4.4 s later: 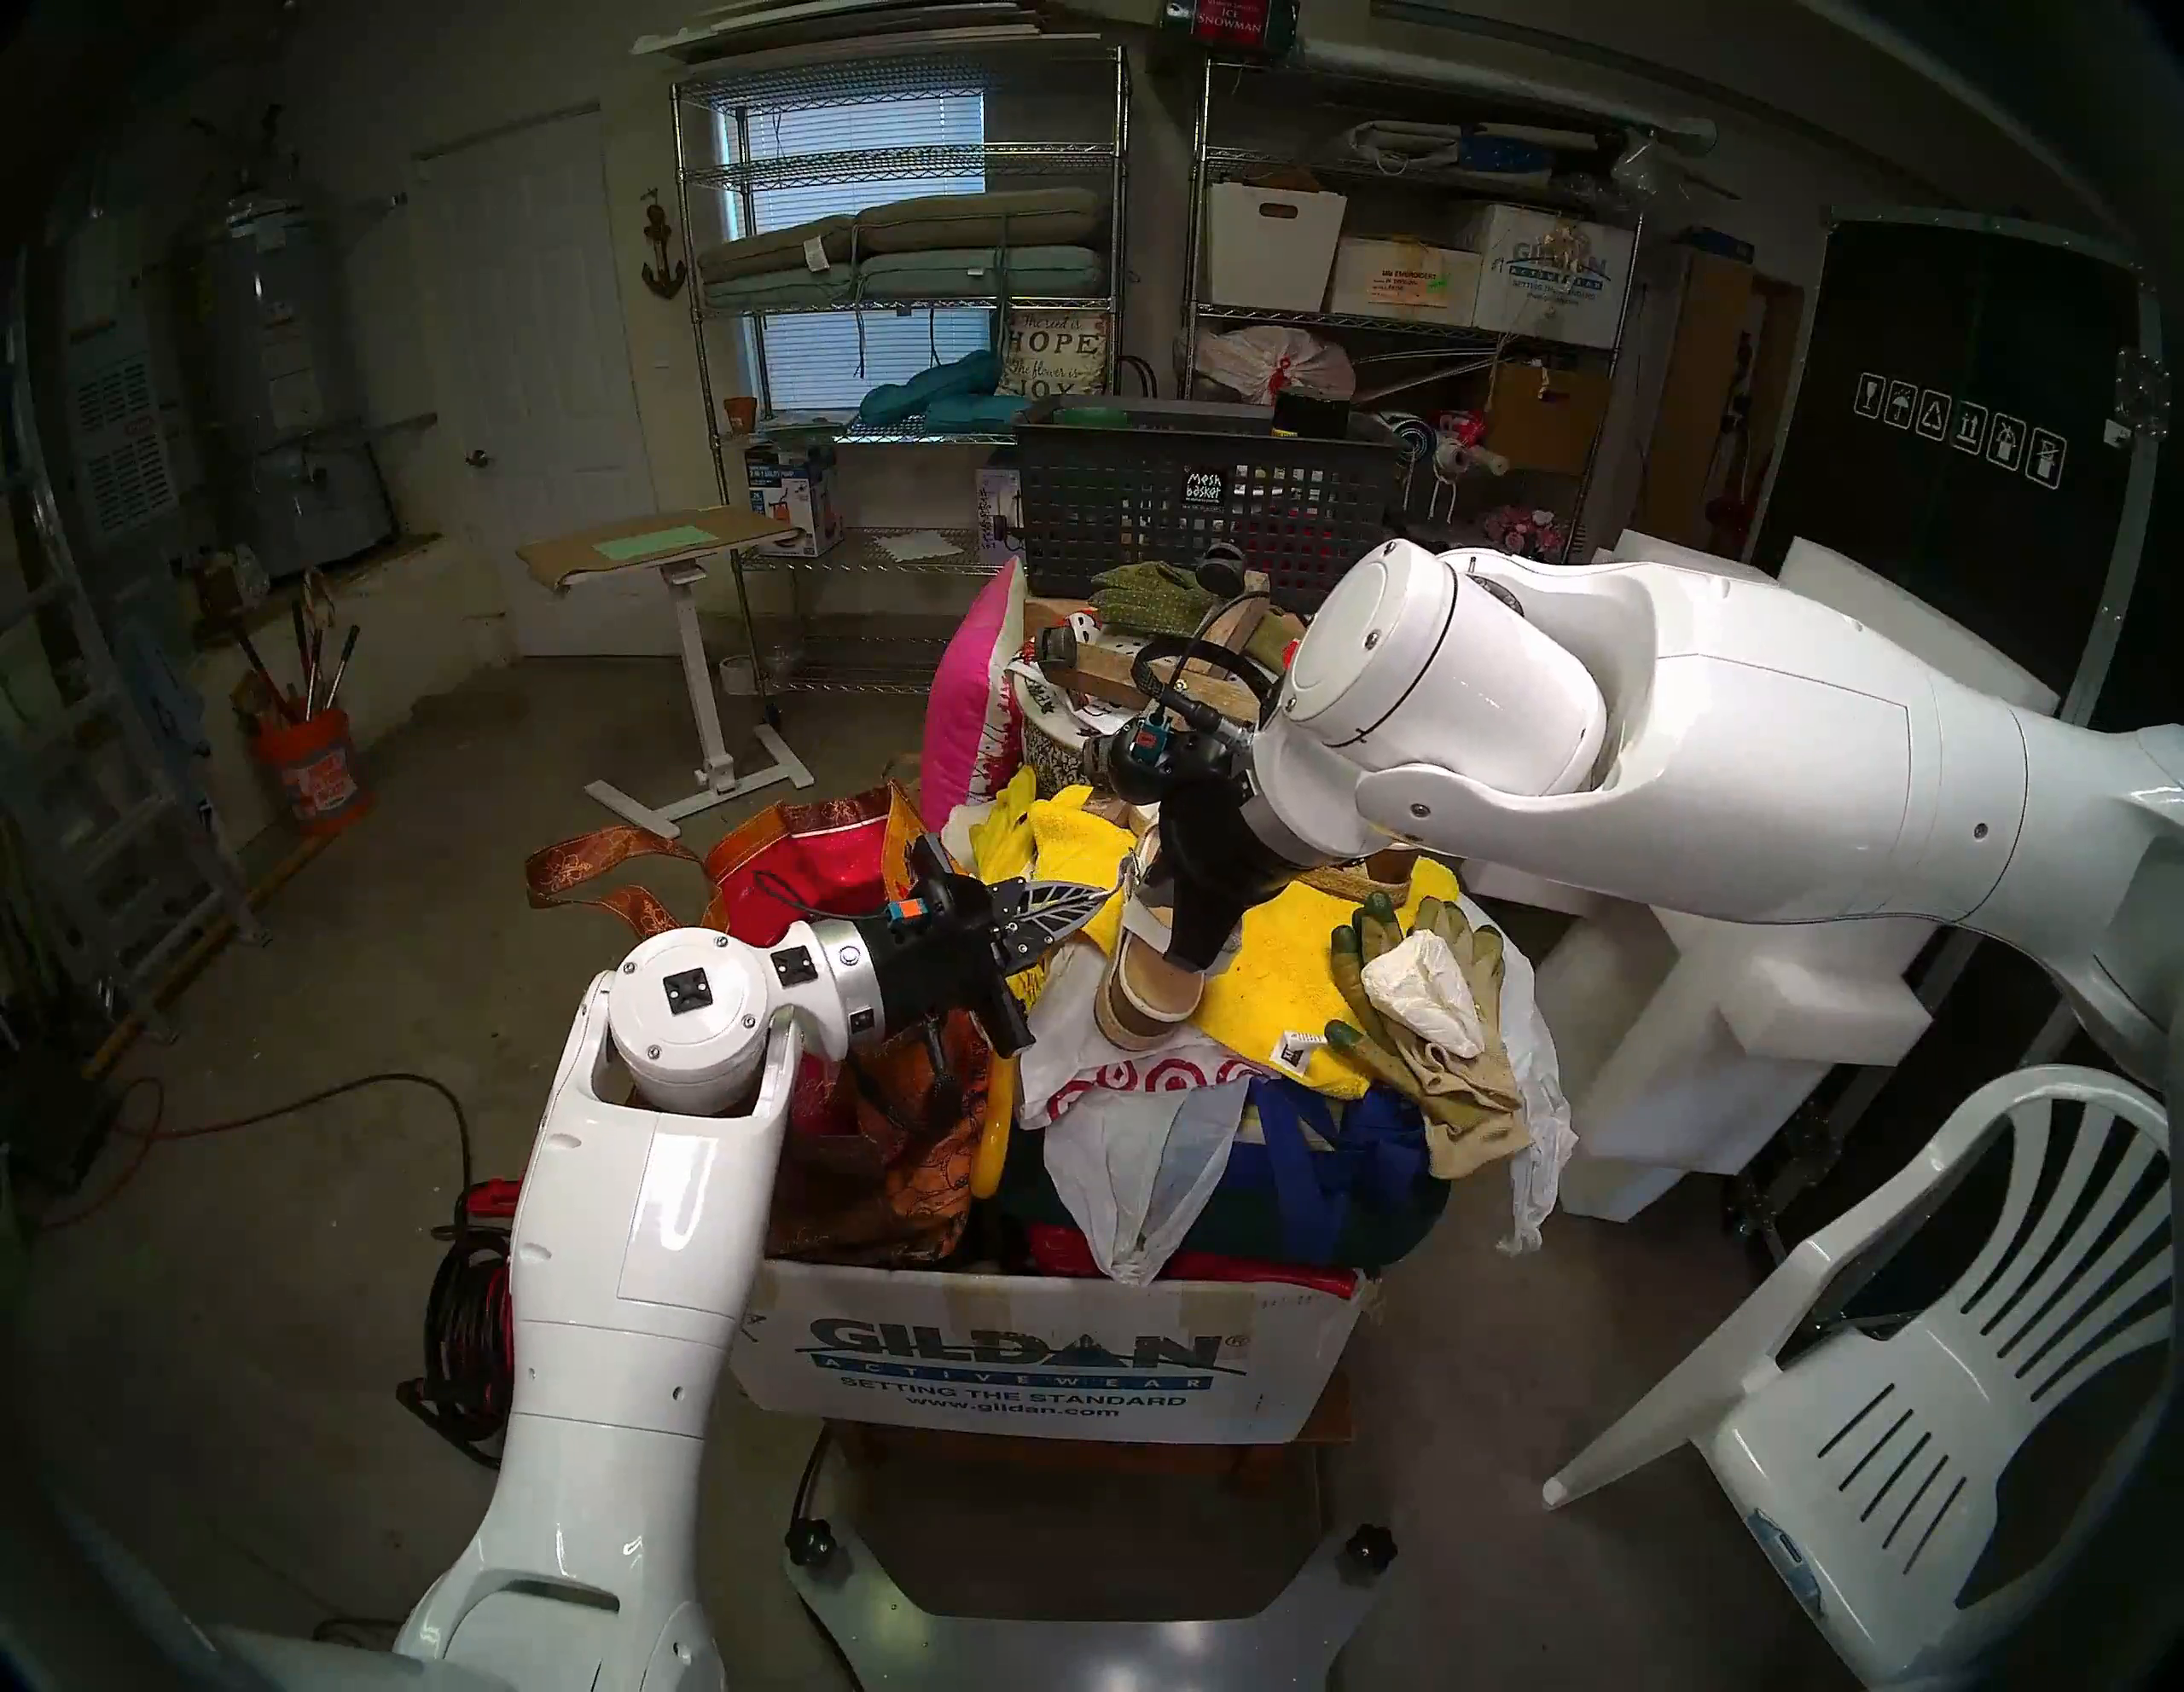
robot's left gripper: [1106, 895]/[1108, 898] [1115, 860]/[1117, 863] [1101, 892]/[1102, 896] [1126, 901]/[1127, 905] [1117, 899]/[1117, 903] [1104, 875]/[1104, 879] [1125, 921]/[1126, 925] [1123, 885]/[1123, 890] [1087, 878]/[1087, 882] [1062, 873]/[1063, 877] [1066, 876]/[1067, 880]
robot's right gripper: [1144, 888]/[1143, 891] [1149, 898]/[1147, 902] [1167, 889]/[1166, 893] [1168, 896]/[1166, 900] [1167, 905]/[1166, 908] [1168, 904]/[1167, 908] [1165, 913]/[1164, 917] [1157, 926]/[1156, 930] [1164, 907]/[1163, 912] [1184, 851]/[1163, 907] [1182, 830]/[1157, 881]

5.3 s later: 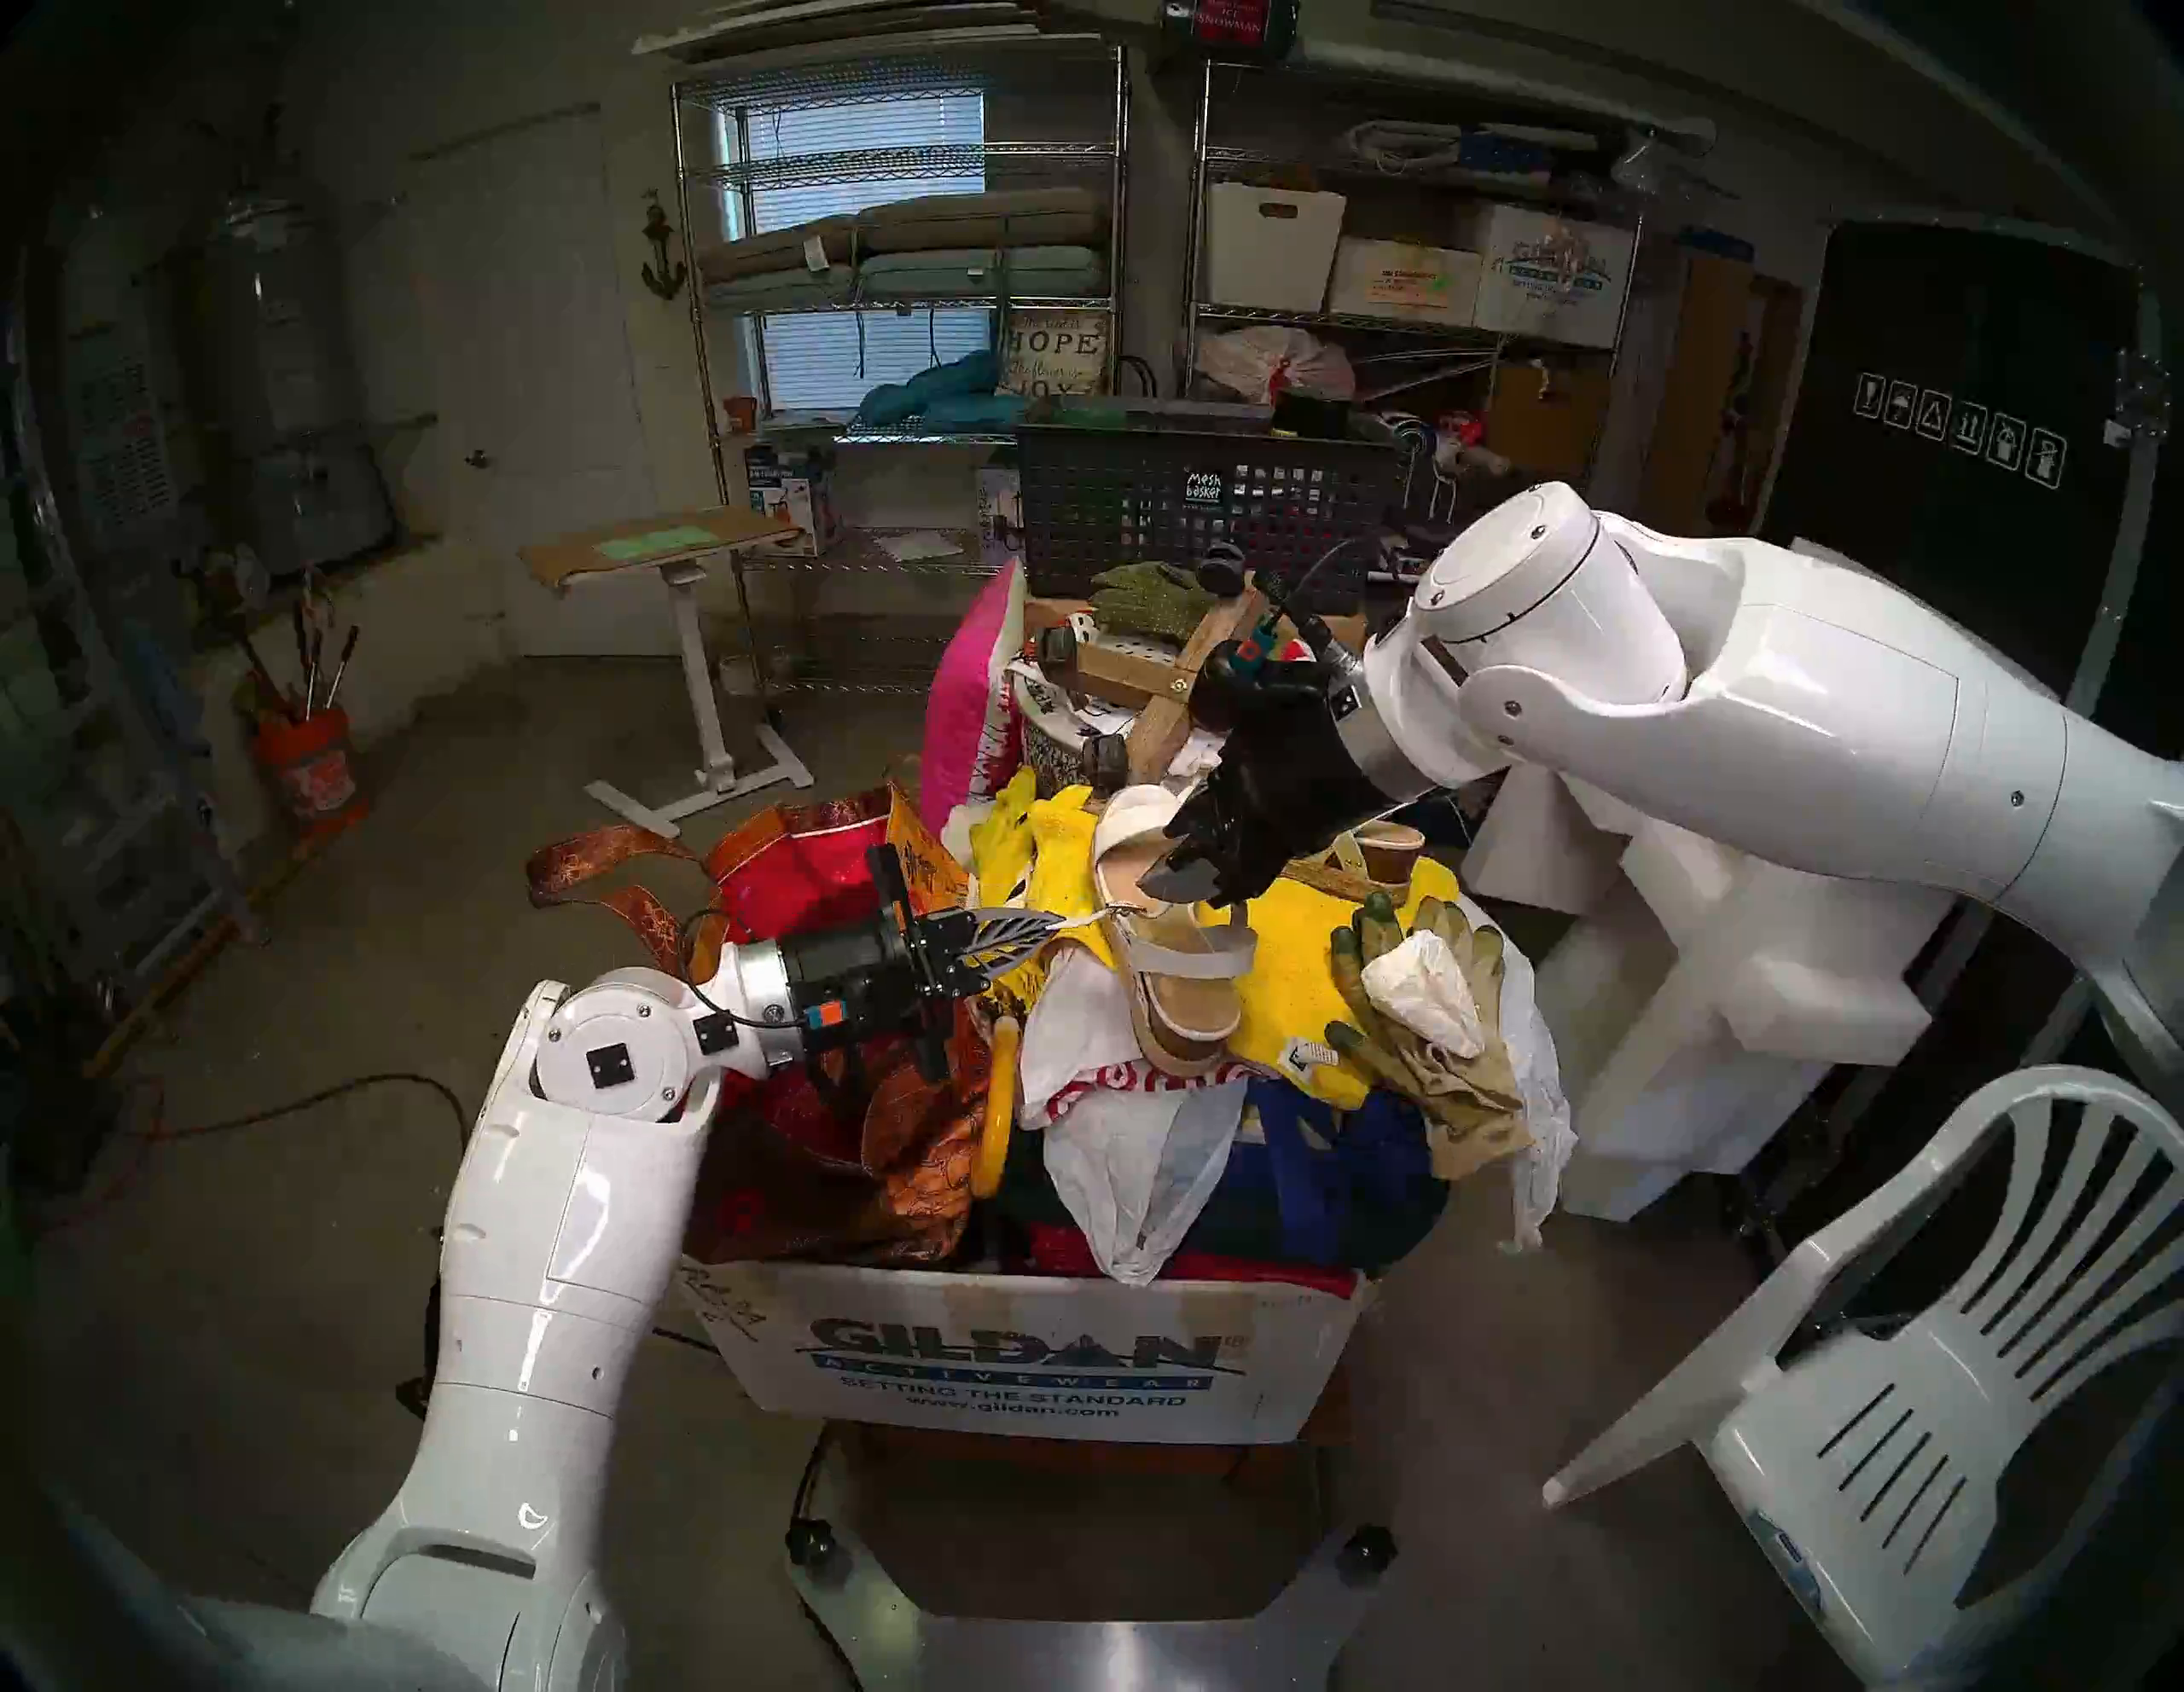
robot's right gripper: [1167, 832]/[1142, 887] [1151, 846]/[1128, 912] [1136, 856]/[1119, 921] [1116, 874]/[1107, 936] [1134, 894]/[1129, 940] [1130, 889]/[1127, 933] [1129, 909]/[1131, 945] [1115, 893]/[1115, 898] [1118, 887]/[1121, 926] [1121, 849]/[1122, 932] [1132, 842]/[1121, 915]

